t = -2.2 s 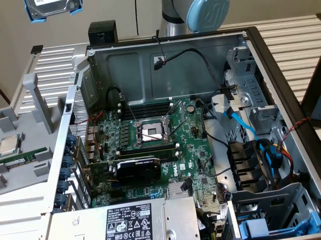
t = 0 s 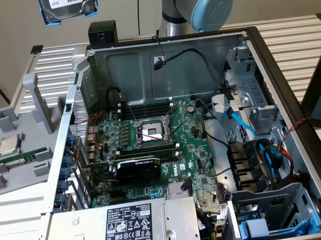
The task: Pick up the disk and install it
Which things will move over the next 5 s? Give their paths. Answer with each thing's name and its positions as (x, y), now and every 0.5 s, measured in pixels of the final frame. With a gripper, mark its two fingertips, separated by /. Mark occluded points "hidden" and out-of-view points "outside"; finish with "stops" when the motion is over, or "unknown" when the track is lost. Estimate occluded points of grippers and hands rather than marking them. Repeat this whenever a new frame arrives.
hard disk in blue caddy: (68, 7) (72, 9) (76, 10) (80, 11) (84, 13) (89, 14) (96, 15) (103, 16) (111, 17) (119, 19) (127, 21)

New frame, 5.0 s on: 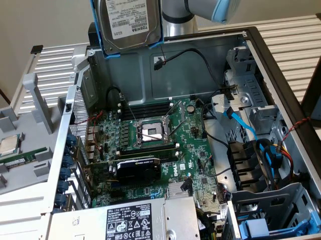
hard disk in blue caddy: (127, 21) (136, 23) (145, 25) (155, 27) (165, 30) (177, 33) (189, 37) (202, 40) (214, 41) (223, 38) (233, 35)
black two-finger gripper: outside outside outside outside outside outside (169, 1)/(169, 0) (184, 4)/(183, 1) (193, 7)/(192, 2) outside outside

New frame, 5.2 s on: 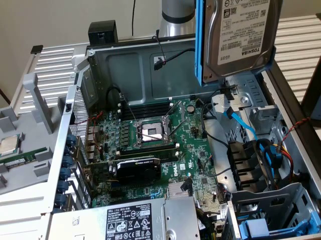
hard disk in blue caddy: (237, 34) (242, 31) (247, 29) (252, 26) (257, 25) (262, 26) (265, 27) (269, 29) (271, 31) (274, 31) (276, 32)

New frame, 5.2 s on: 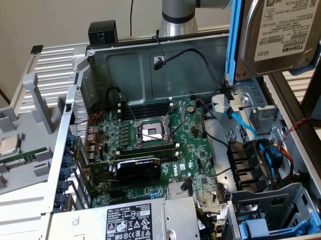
hard disk in blue caddy: (277, 32) (278, 32) (280, 32) (281, 32) (282, 32) (284, 35) (288, 42) (290, 49) (291, 55) (291, 62) (291, 69)
black two-finger gripper: outside outside outside outside outside outside outside outside outside (292, 27)/(287, 19) (292, 44)/(287, 35)

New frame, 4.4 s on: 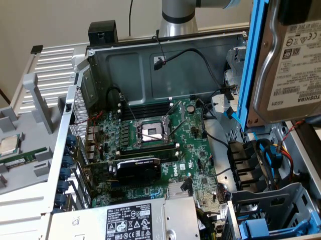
hard disk in blue caddy: (291, 60) (291, 68) (291, 76) (291, 84) (291, 93) (291, 105) (296, 115) (295, 123) (293, 131) (290, 138) (287, 144)
black two-finger gripper: (292, 23)/(287, 16) (292, 41)/(287, 32) (291, 58)/(287, 48) (291, 75)/(287, 65) (291, 92)/(286, 81) (293, 108)/(288, 97) (301, 118)/(296, 107) (300, 127)/(295, 116) (295, 135)/(291, 123) (291, 142)/(286, 131) (288, 148)/(284, 137)

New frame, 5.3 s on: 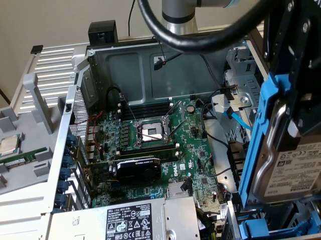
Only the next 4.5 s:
hard disk in blue caddy: (286, 146) (284, 150) (282, 153) (281, 155) (280, 157) (279, 158) (278, 158) stops
black two-finger gripper: (287, 151)/(282, 140) (284, 154)/(280, 144) (282, 157)/(278, 147) (281, 159)/(277, 149) (280, 161)/(276, 150) (279, 163)/(275, 152) (278, 163)/(274, 152) (277, 163)/(273, 153) stops

